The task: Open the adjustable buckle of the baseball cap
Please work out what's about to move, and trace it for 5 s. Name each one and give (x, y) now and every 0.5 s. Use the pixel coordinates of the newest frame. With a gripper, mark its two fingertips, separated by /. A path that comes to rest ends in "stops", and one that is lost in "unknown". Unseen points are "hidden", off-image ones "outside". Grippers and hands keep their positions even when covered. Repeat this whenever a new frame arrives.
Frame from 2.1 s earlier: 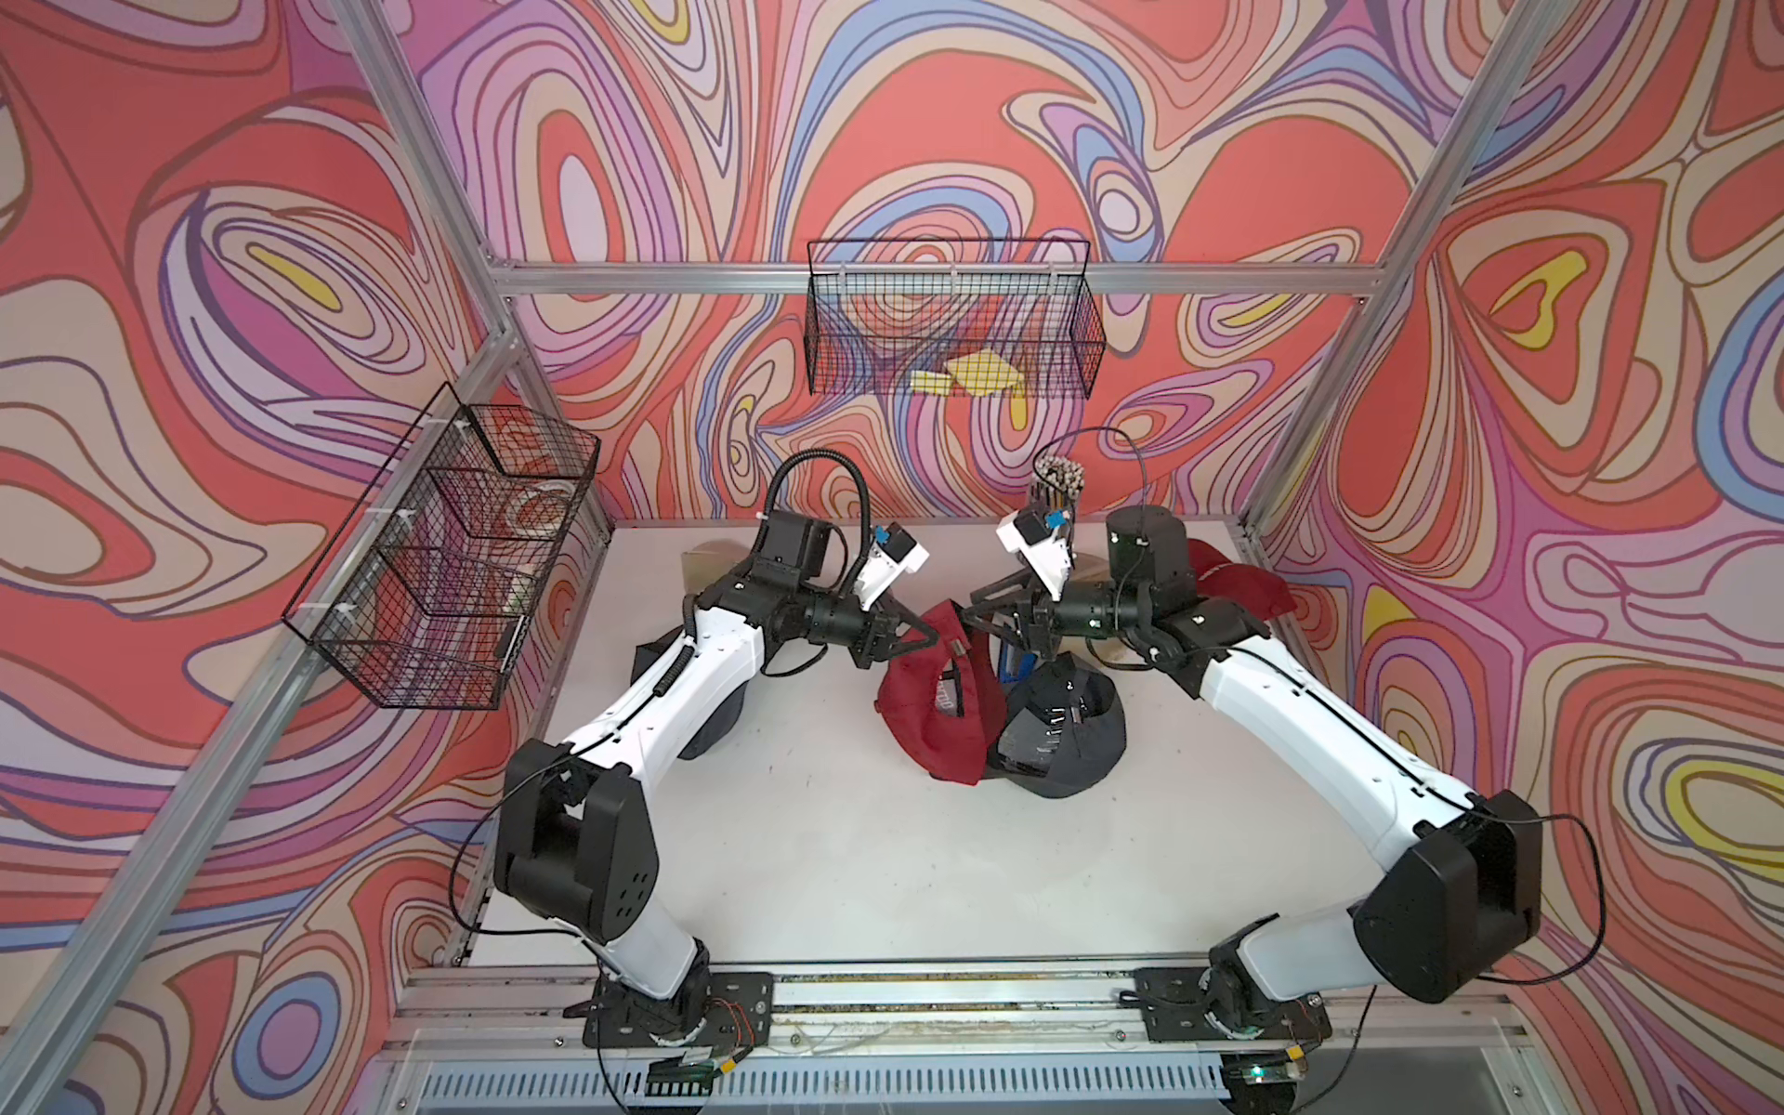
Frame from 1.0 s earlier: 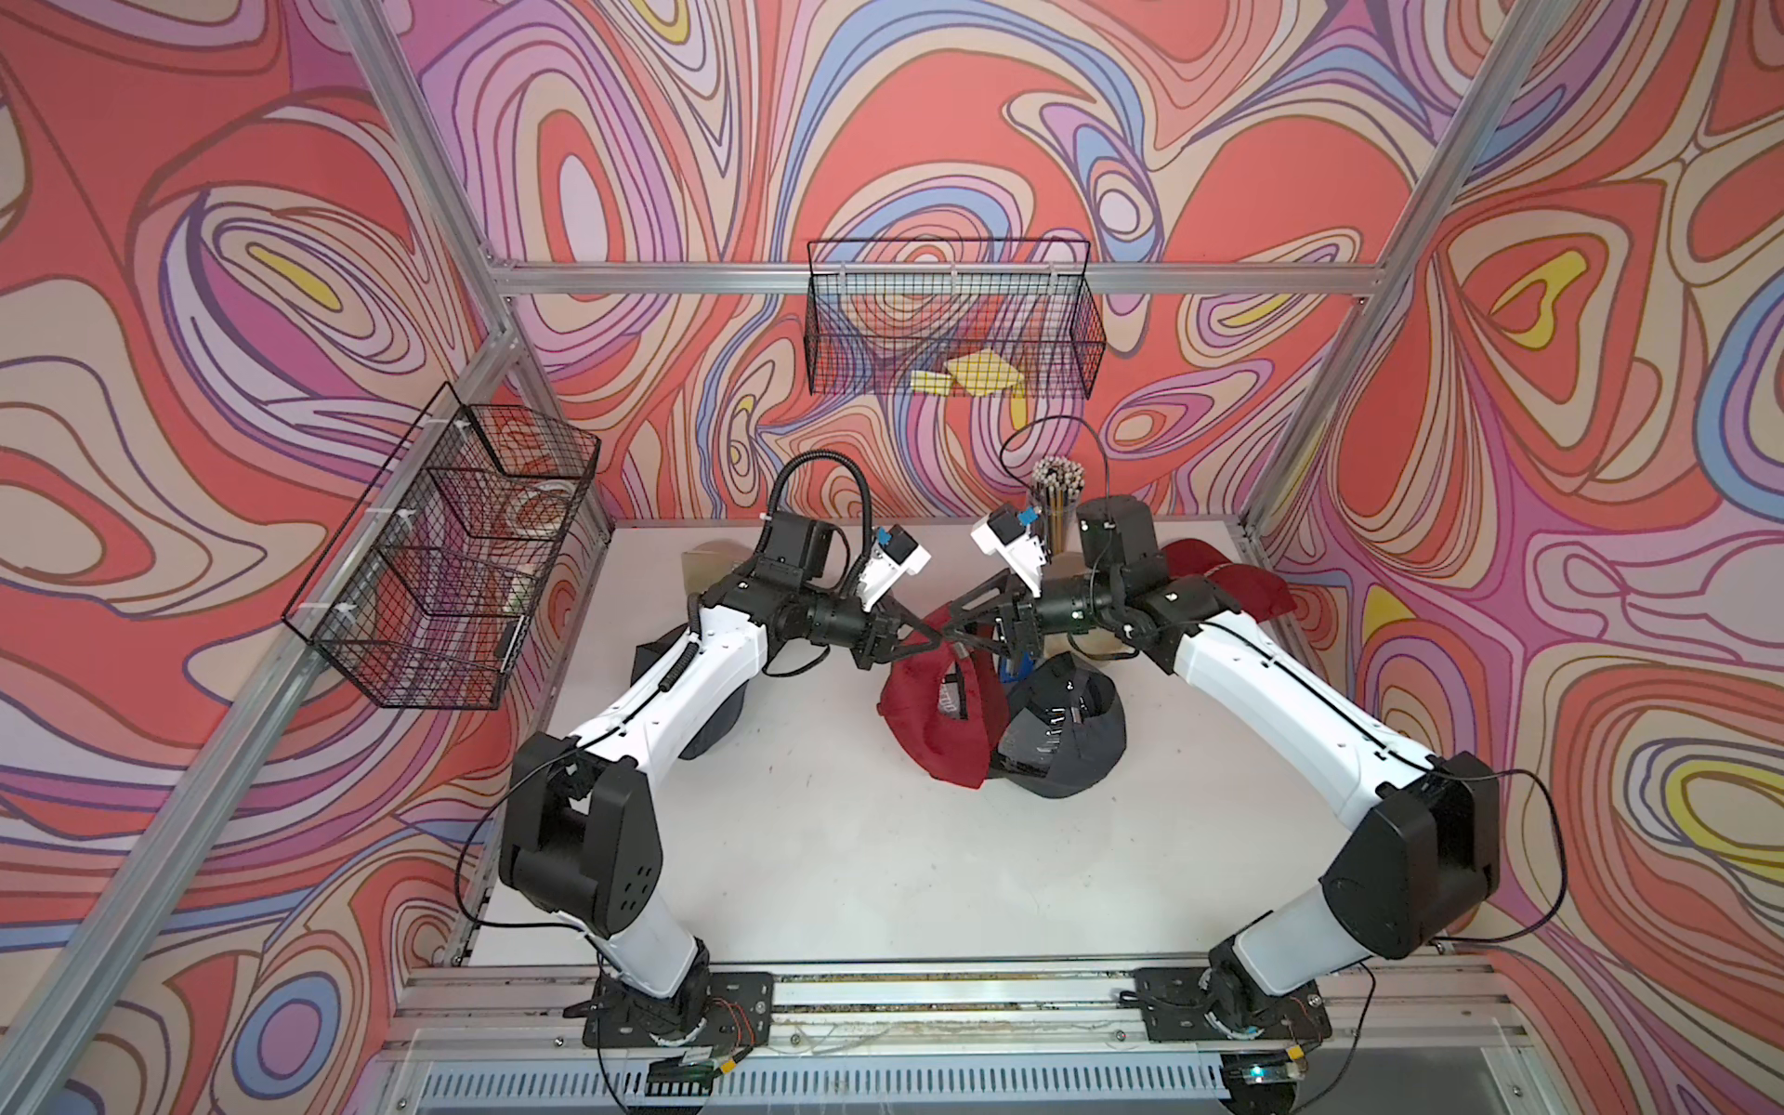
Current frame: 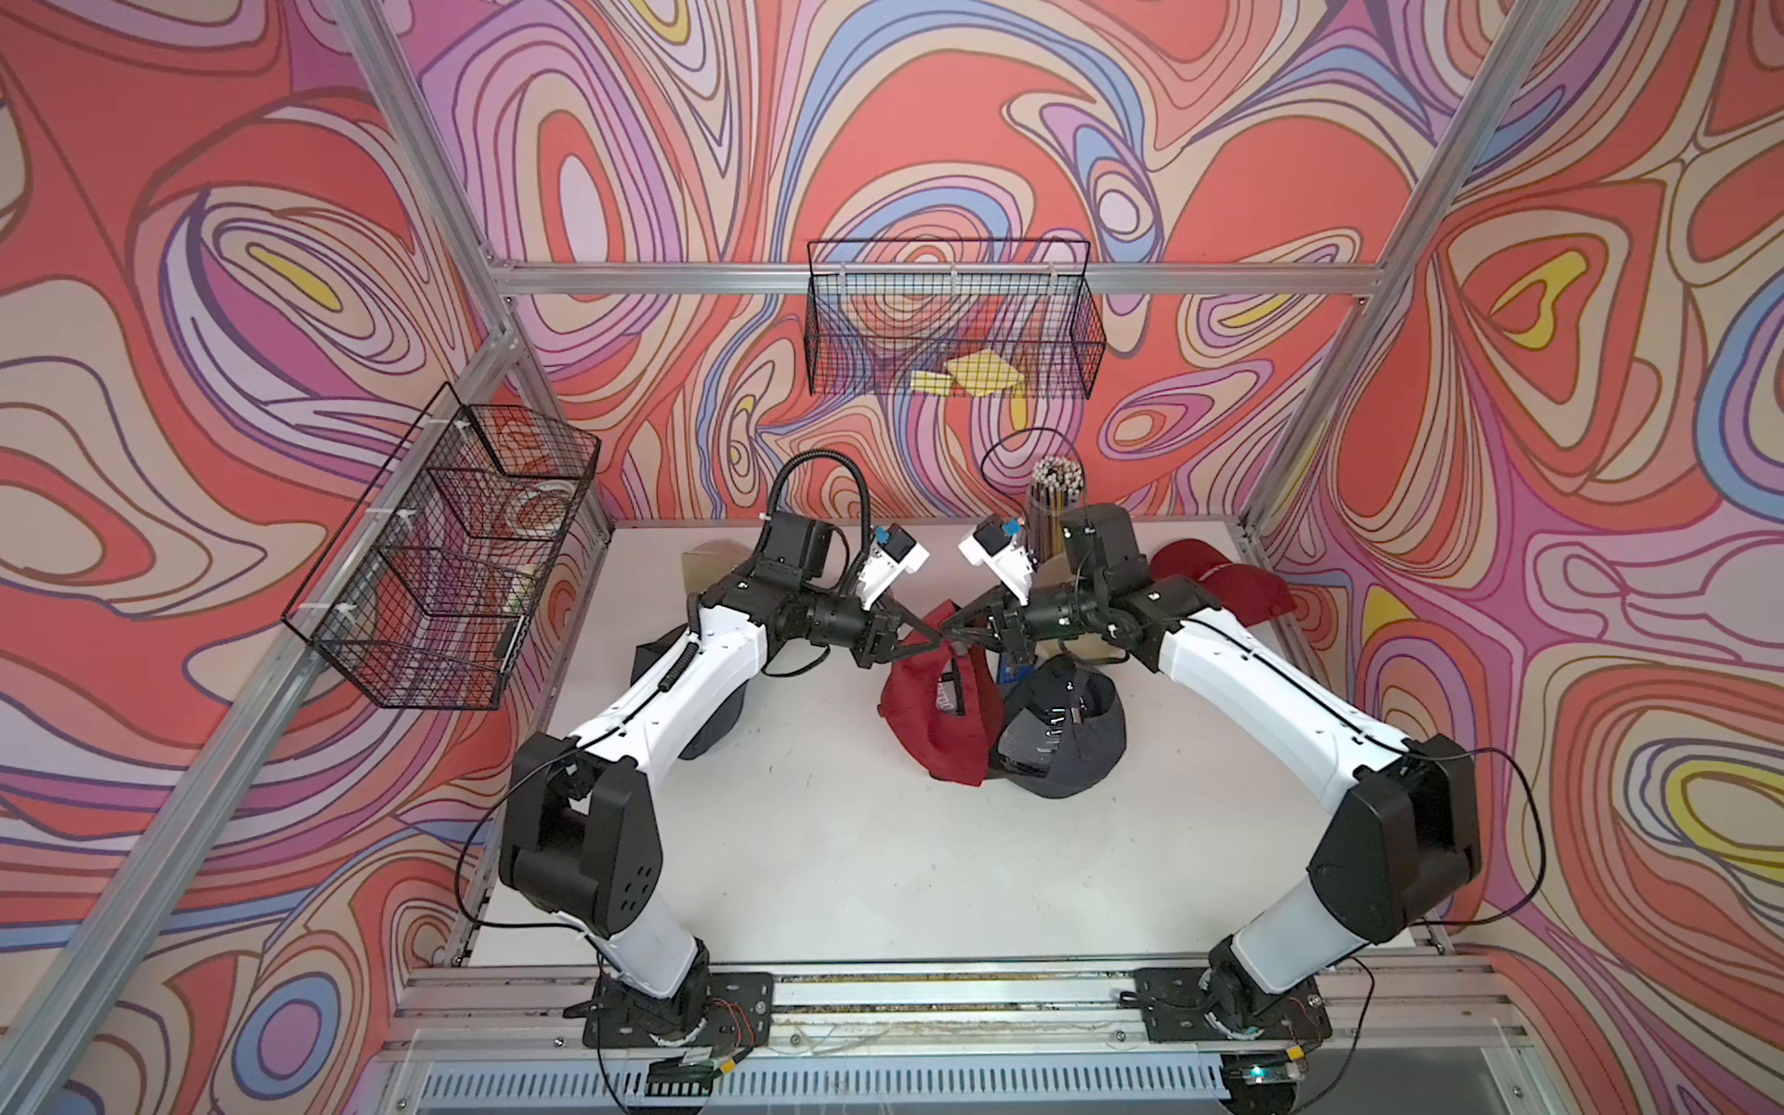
robot's left gripper: (939, 640)/(939, 640) (928, 629)/(929, 629) (926, 627)/(926, 627) (925, 626)/(926, 626) (928, 624)/(928, 625) (931, 624)/(931, 625) (931, 624)/(932, 625) (918, 617)/(933, 627) stops
robot's right gripper: (943, 631)/(943, 631) (942, 643)/(943, 643) (946, 651)/(957, 624) (967, 670)/(978, 655) (957, 668)/(966, 655) (952, 668)/(956, 660) (951, 660)/(951, 660) (945, 654)/(945, 654) stops

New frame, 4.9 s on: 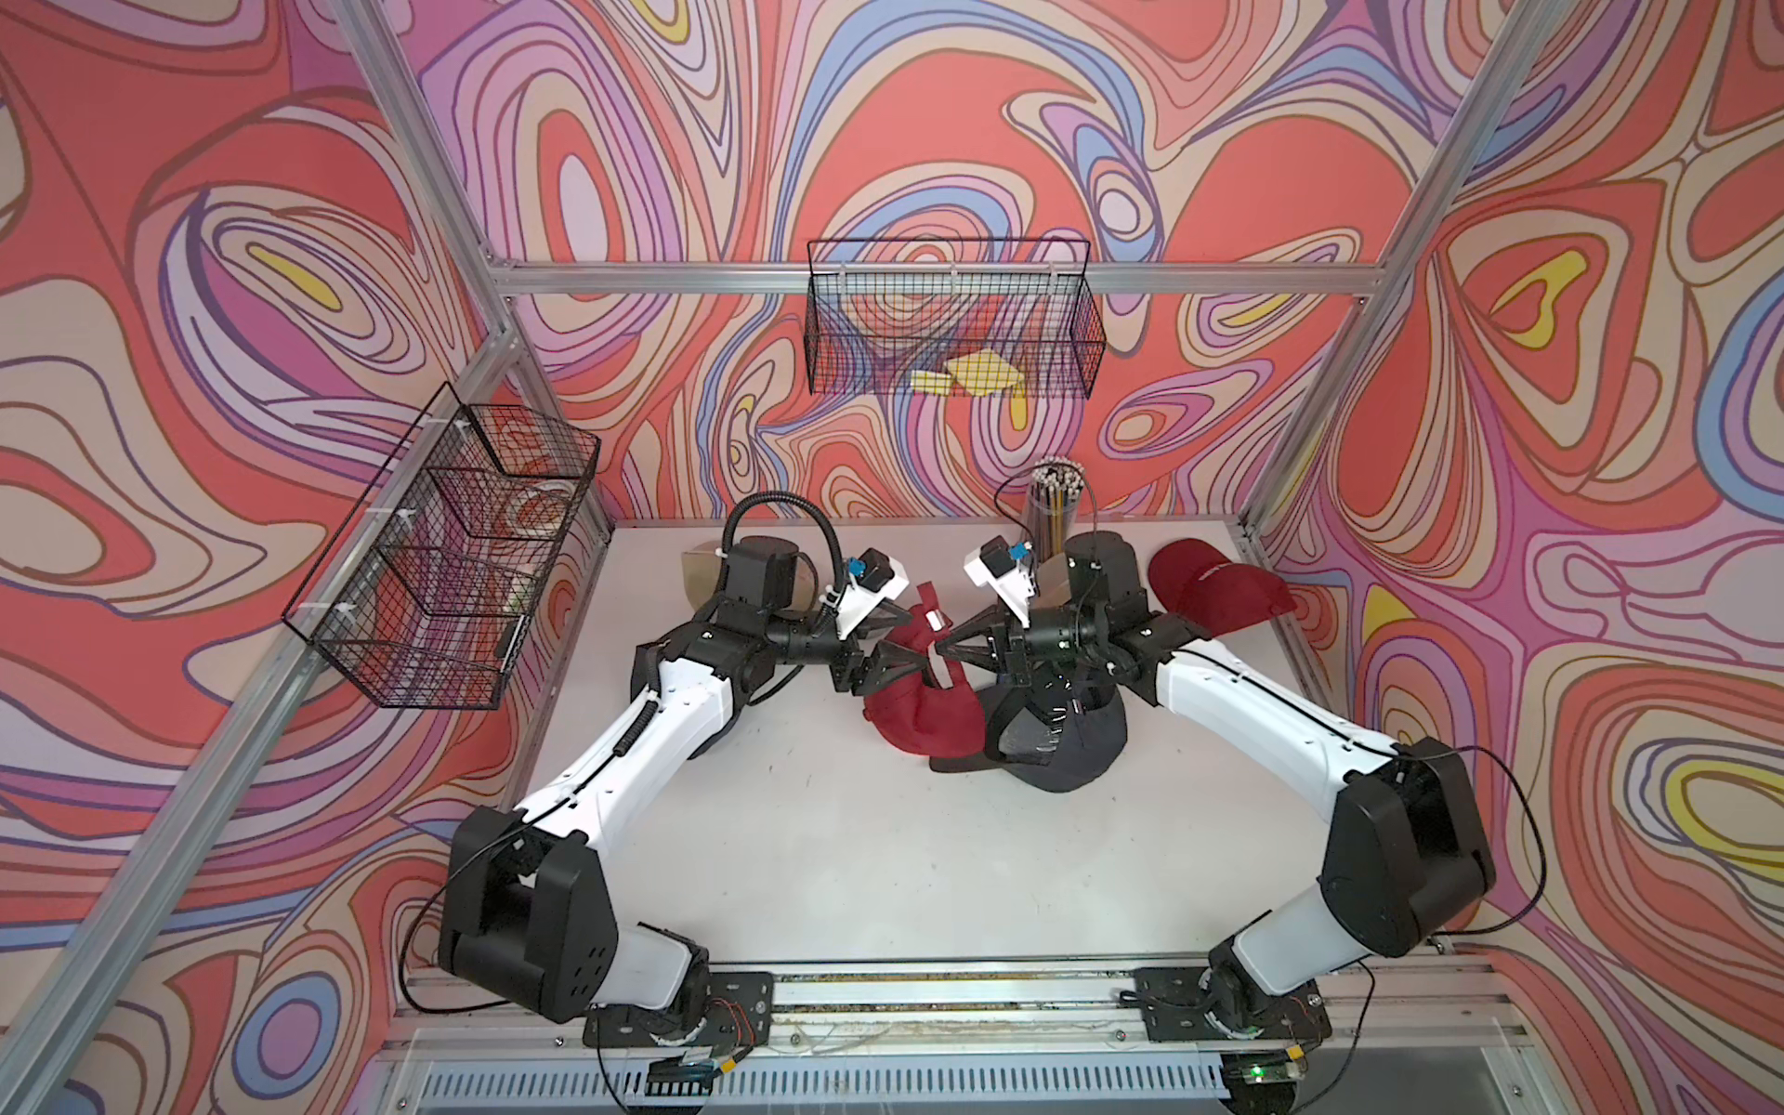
red baseball cap: (923, 691) (923, 691) (921, 691) (920, 691) (916, 686) (900, 677) (876, 673) (842, 667) (818, 677) (809, 717) (803, 736)
robot's left gripper: (911, 620)/(925, 660) (919, 622)/(931, 661) (926, 643)/(929, 651) (929, 642)/(929, 642) (931, 629)/(931, 629) (906, 605)/(906, 605) (892, 596)/(892, 596) (812, 589)/(812, 589) (765, 588)/(765, 588) (746, 586)/(767, 588) (779, 586)/(807, 590)
robot's right gripper: (937, 648)/(937, 648) (936, 649)/(936, 649) (935, 653)/(935, 653) (934, 654)/(934, 654) (935, 658)/(935, 658) (942, 673)/(942, 673) (948, 678)/(965, 649) (962, 657)/(994, 633) (965, 654)/(997, 631) (966, 651)/(1005, 626) (987, 640)/(1029, 627)

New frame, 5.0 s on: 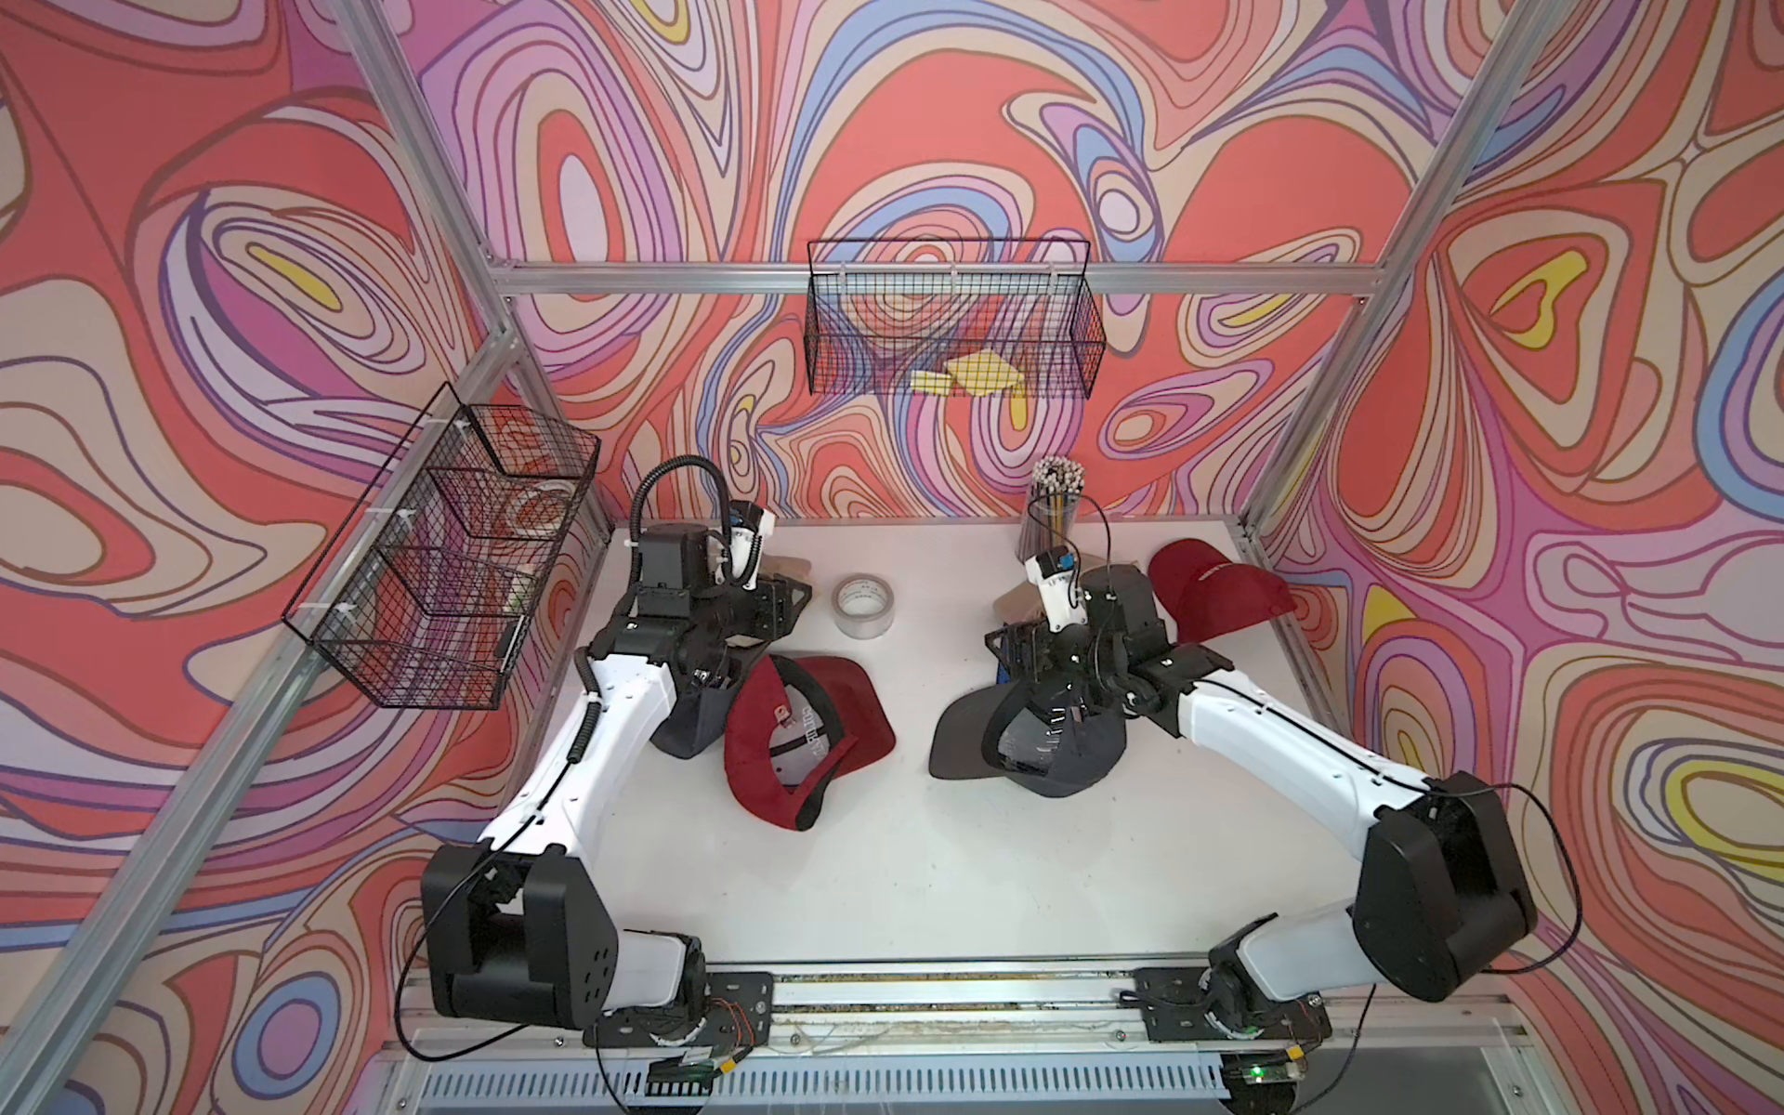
gray baseball cap: (1040, 728) (1040, 728) (1040, 728) (1028, 700) (996, 676) (968, 694) (953, 714) (949, 717) (942, 699) (939, 680) (939, 675)
robot's left gripper: (779, 586)/(807, 590) (862, 616)/(889, 627) (884, 624)/(910, 639) (888, 627)/(912, 642) (898, 612)/(922, 642) (906, 604)/(926, 642) (928, 626)/(942, 663) (933, 639)/(942, 659) (923, 632)/(924, 633) (909, 615)/(910, 615) (909, 612)/(909, 612)
robot's right gripper: (987, 640)/(1029, 627) (1072, 635)/(1135, 636) (1079, 683)/(1116, 685) (1077, 658)/(1077, 658) (1025, 623)/(1026, 623) (992, 638)/(992, 638) (978, 655)/(978, 655) (969, 659)/(969, 659) (965, 646)/(988, 626) (1005, 668)/(1037, 656) (992, 696)/(1026, 687)

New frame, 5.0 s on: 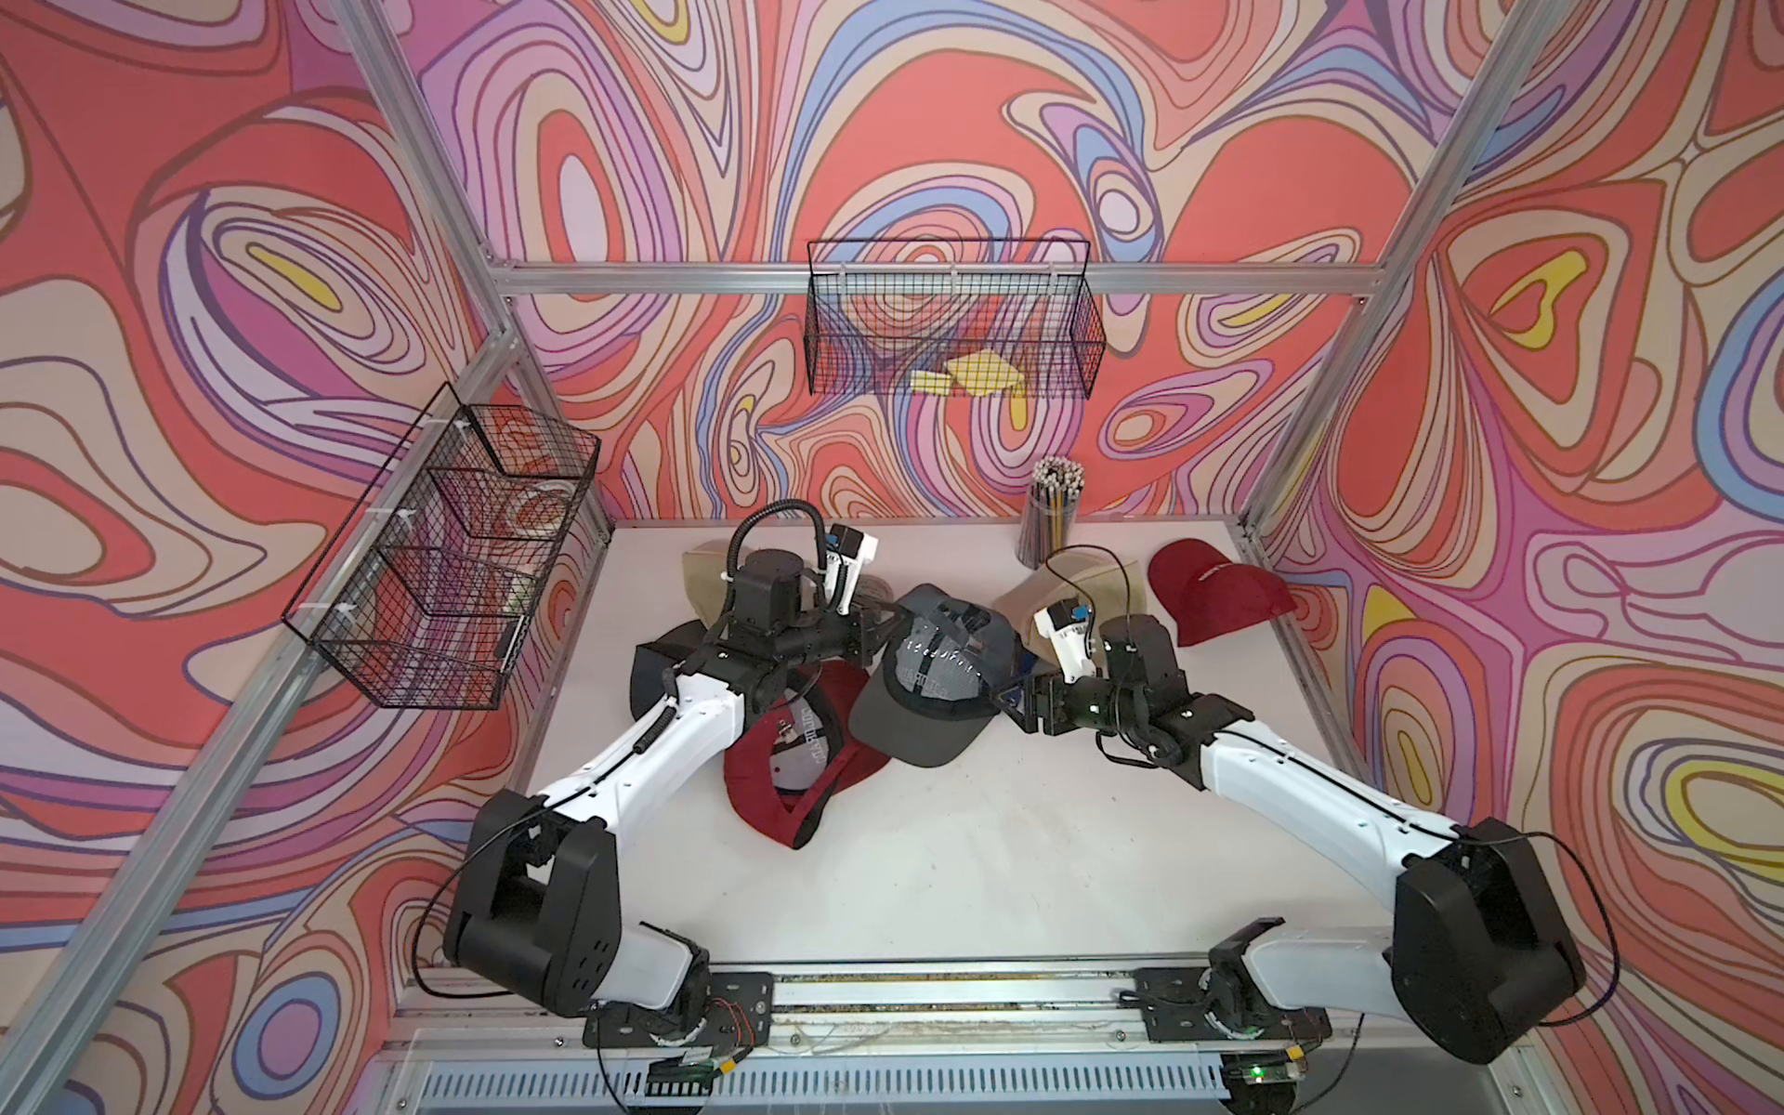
gray baseball cap: (939, 675) (939, 672) (937, 662) (942, 652) (952, 629) (965, 644) (960, 665) (946, 685) (937, 699) stops
robot's left gripper: (909, 612)/(909, 612) (910, 612)/(911, 612) (909, 609)/(910, 609) (906, 607)/(912, 609) (881, 597)/(899, 606) (888, 592)/(905, 612) (890, 591)/(905, 624) (910, 609)/(923, 657) (927, 626)/(941, 679) (935, 650)/(935, 651) (938, 629)/(938, 629)
robot's right gripper: (992, 696)/(1026, 687) (984, 691)/(1013, 680) (992, 671)/(1005, 666) (1005, 652)/(1005, 652) (1014, 610)/(1014, 610) (1019, 610)/(1019, 610) (1002, 620)/(1002, 620) (995, 635)/(995, 634) (981, 644)/(981, 643) (978, 642)/(978, 641) (978, 637)/(1004, 596)

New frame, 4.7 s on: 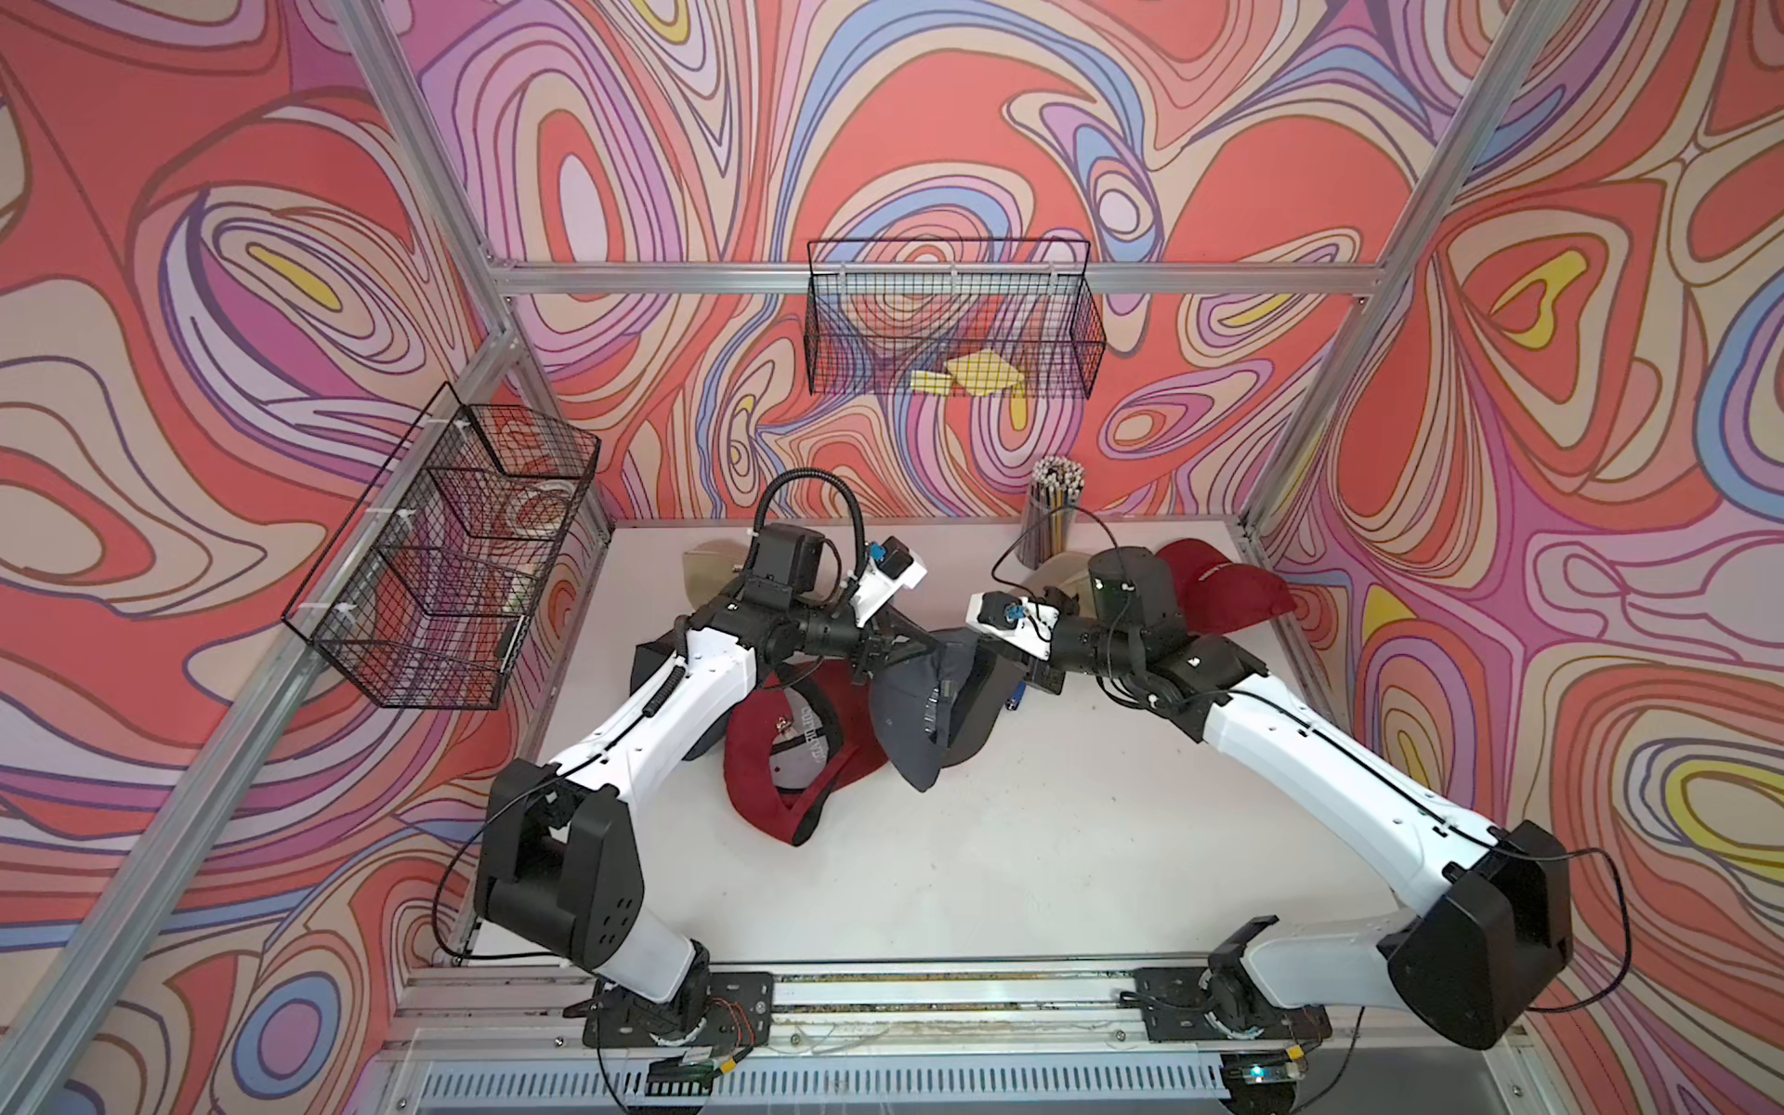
robot's right gripper: (976, 641)/(979, 628) (989, 636)/(1016, 600) (969, 642)/(983, 620) (950, 633)/(964, 618) (934, 636)/(946, 624) (940, 634)/(940, 634) (938, 655)/(938, 655) (936, 671)/(944, 660) (962, 676)/(989, 654) (970, 666)/(986, 655) (958, 670)/(968, 662)

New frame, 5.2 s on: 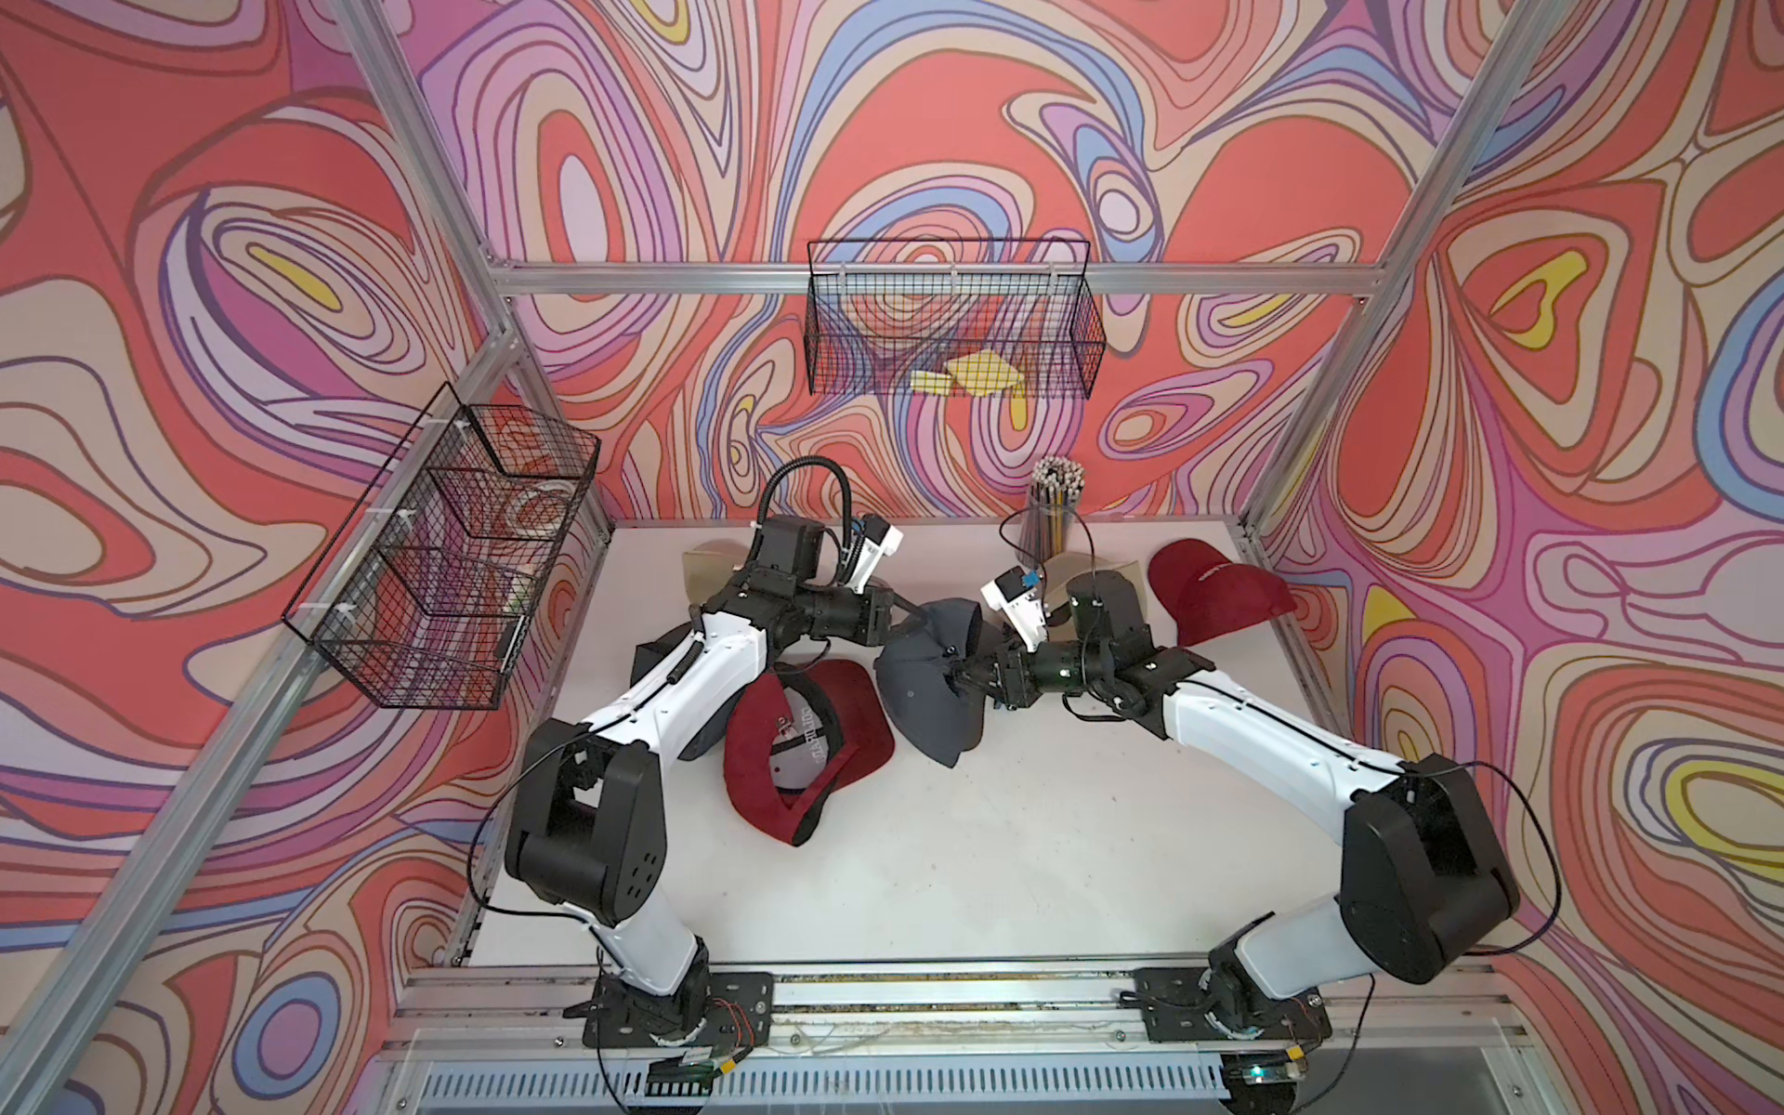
robot's left gripper: (925, 618)/(926, 618) (925, 618)/(926, 618) (897, 607)/(916, 612) (908, 617)/(925, 644) (923, 627)/(938, 664) (928, 633)/(934, 646) (938, 635)/(938, 635) (937, 620)/(937, 621) (924, 610)/(924, 610) (923, 608)/(923, 608) (907, 602)/(907, 602)

